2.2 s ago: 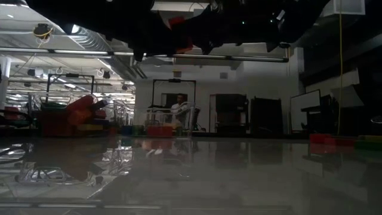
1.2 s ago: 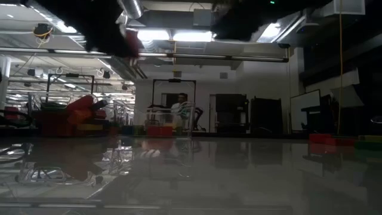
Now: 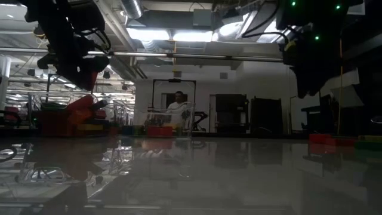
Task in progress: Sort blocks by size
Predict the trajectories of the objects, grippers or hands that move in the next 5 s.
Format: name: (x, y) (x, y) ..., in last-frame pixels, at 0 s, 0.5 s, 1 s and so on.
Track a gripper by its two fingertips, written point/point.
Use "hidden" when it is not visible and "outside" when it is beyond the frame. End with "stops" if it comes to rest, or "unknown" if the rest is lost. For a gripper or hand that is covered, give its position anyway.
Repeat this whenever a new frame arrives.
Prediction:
large red block: (91, 78) (95, 96) (110, 122) stops
small blue block: hidden hidden hidden hidden hidden hidden (341, 136) (229, 81) (182, 80) (175, 85) (172, 86)
robot's left gripper: (84, 87)/(90, 88) (82, 91)/(91, 93) (80, 94)/(91, 96) (81, 94)/(91, 96) (81, 95)/(92, 96) (82, 95)/(92, 96) (83, 95)/(93, 96) (88, 95)/(98, 95) (93, 93)/(103, 93) stops
robot's right gripper: (302, 95)/(313, 92) (328, 108)/(333, 109) (341, 107)/(348, 108) (369, 122)/(371, 121) outside outside outside (207, 76)/(212, 79) (180, 71)/(185, 75) (169, 87)/(175, 89) (168, 82)/(173, 84)

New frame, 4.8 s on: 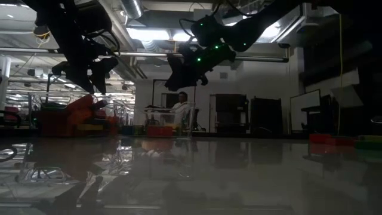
small blue block: (172, 85) (180, 121) (184, 130) stops
large red block: (321, 139) (321, 139) (321, 139) (321, 139) (321, 139) (321, 139) (318, 139) (314, 139) (309, 139) (287, 137) (251, 116)
robot's left gripper: (94, 93)/(104, 93) (94, 93)/(104, 93) (94, 93)/(104, 93) (94, 93)/(104, 93) (94, 93)/(104, 93) (94, 93)/(104, 93) (94, 93)/(104, 93) (94, 93)/(104, 93) (94, 93)/(104, 93) (96, 92)/(106, 92) (127, 77)/(132, 74)
robot's right gripper: (167, 82)/(173, 83) (173, 85)/(183, 86) (246, 98)/(252, 96) (307, 118)/(312, 115) (337, 125)/(330, 124) (331, 123)/(316, 121) (335, 129)/(318, 129) (334, 138)/(317, 135) (320, 140)/(313, 137) (301, 139)/(298, 137) (219, 114)/(218, 114)

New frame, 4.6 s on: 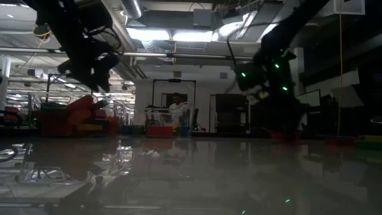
large red block: (284, 136) (246, 113) (207, 91) (184, 78) (181, 85) (179, 85) (180, 88) (187, 93) (183, 91) stops
robot's left gripper: (99, 91)/(108, 91) (130, 74)/(135, 70) (152, 69)/(160, 56) (170, 76)/(178, 63) (173, 74)/(180, 62) (174, 82)/(182, 71) (176, 86)/(184, 76) (176, 88)/(184, 78) (176, 86)/(184, 76) (176, 85)/(184, 75) (179, 81)/(183, 76)
robot's right gripper: (293, 138)/(290, 136) (209, 108)/(209, 108) (180, 78)/(182, 77) (183, 79)/(186, 77) (180, 86)/(184, 86) (175, 82)/(179, 83) (177, 86)/(182, 88) (180, 89)/(185, 91) (179, 87)/(185, 91) stops

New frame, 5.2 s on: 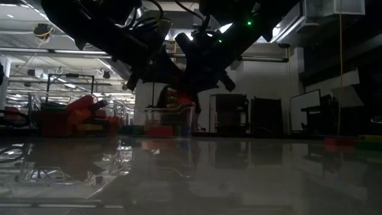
large red block: (183, 90) (183, 91) (181, 82) (178, 67) (115, 68) (86, 91) (81, 110) (80, 113) stops
long green block: (370, 145) (370, 145) (370, 145) (370, 145) (370, 145) (370, 145) (370, 145) (370, 145) (370, 145) (369, 146) (311, 132)
robot's left gripper: (179, 80)/(183, 77) (179, 80)/(183, 76) (180, 80)/(183, 76) (174, 62)/(177, 58) (114, 61)/(118, 60) (86, 81)/(94, 81) (85, 86)/(97, 87) (86, 87)/(97, 87) (86, 87)/(97, 87) (89, 88)/(100, 87) (101, 83)/(111, 80)
robot's right gripper: (177, 86)/(183, 89) (175, 85)/(182, 90) (181, 84)/(191, 90) (229, 81)/(235, 84) (283, 94)/(283, 95) (320, 94)/(315, 95) (356, 88)/(347, 87) outside/(379, 121) outside outside (337, 146)/(333, 143)

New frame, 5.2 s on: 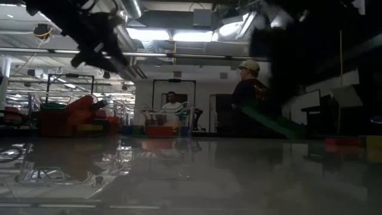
long green block: (273, 121) (242, 117) (210, 113) (179, 109) (175, 103) (175, 103) (163, 86) (130, 90) (100, 99) hidden hidden
robot's left gripper: (118, 72)/(127, 66) (137, 52)/(143, 35) (159, 85)/(169, 67) (169, 103)/(180, 86) (166, 107)/(178, 92) (171, 101)/(173, 98) (163, 91)/(165, 88) (113, 69)/(116, 67) (88, 84)/(95, 83) (86, 85)/(95, 85) (86, 86)/(95, 85)
robot's right gripper: (262, 109)/(262, 113) (197, 66)/(199, 72) (188, 99)/(192, 100) (171, 100)/(175, 99) (168, 93)/(172, 91) (167, 93)/(170, 91) (188, 93)/(191, 89) (249, 90)/(239, 84) (291, 99)/(277, 96) (319, 113)/(312, 109) (335, 133)/(323, 124)

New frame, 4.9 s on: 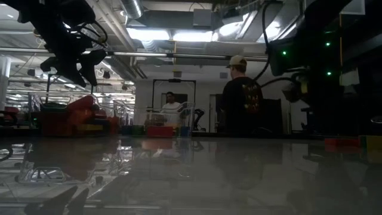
flat red block: (342, 142) (342, 142) (340, 142) (337, 142) (242, 119) (187, 60) (188, 50) stops
robot's left gripper: (86, 86)/(95, 85) (85, 86)/(95, 85) (86, 86)/(95, 85) (86, 86)/(95, 85) (110, 78)/(118, 72) (133, 52)/(136, 42) (158, 43)/(161, 37) (174, 46)/(180, 43) (181, 50)/(188, 46) (185, 55)/(192, 52) (190, 55)/(196, 52)
robot's right gripper: (336, 132)/(323, 124) (345, 132)/(334, 125) (342, 141)/(331, 135) (335, 143)/(330, 140) (226, 110)/(227, 112) (184, 47)/(185, 52) (186, 38)/(191, 43) (190, 38)/(195, 45) (188, 37)/(193, 44) stops

